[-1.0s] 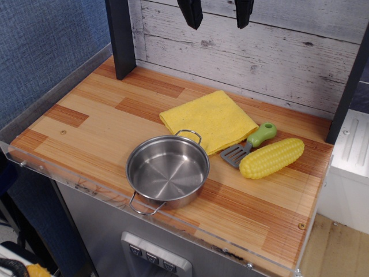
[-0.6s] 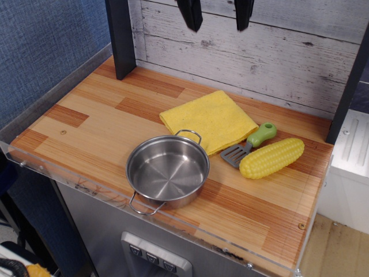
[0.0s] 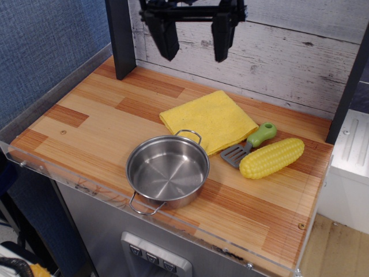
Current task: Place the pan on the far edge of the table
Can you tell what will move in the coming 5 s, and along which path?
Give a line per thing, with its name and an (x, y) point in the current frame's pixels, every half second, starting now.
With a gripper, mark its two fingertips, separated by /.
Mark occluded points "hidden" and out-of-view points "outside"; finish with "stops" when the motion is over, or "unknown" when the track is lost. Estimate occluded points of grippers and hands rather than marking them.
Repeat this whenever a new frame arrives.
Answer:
small steel pan: (168, 172) (168, 172) (168, 172) (168, 172) (168, 172) (168, 172) (168, 173) (168, 176) (171, 176) (180, 133) (168, 85)
black robot gripper: (170, 60)/(220, 61) (132, 82)/(181, 84) (122, 111)/(167, 116) (123, 147)/(164, 155) (119, 160)/(159, 168) (113, 168)/(152, 175) (114, 172)/(145, 178) (124, 172)/(135, 175) (129, 172)/(136, 175) (133, 123)/(142, 127) (123, 80)/(131, 82)

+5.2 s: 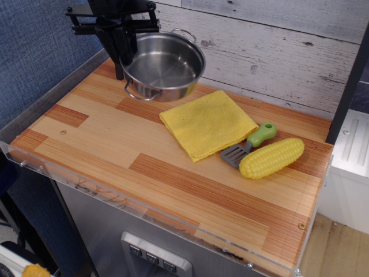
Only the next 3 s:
small steel pan: (163, 66) (160, 76) (154, 87) (149, 93) (146, 96) stops
black robot gripper: (118, 62)/(127, 65) (120, 72)/(127, 74) (118, 85)/(125, 86) (114, 96)/(121, 96) (108, 104)/(123, 103) (99, 102)/(132, 99) (101, 85)/(137, 81)

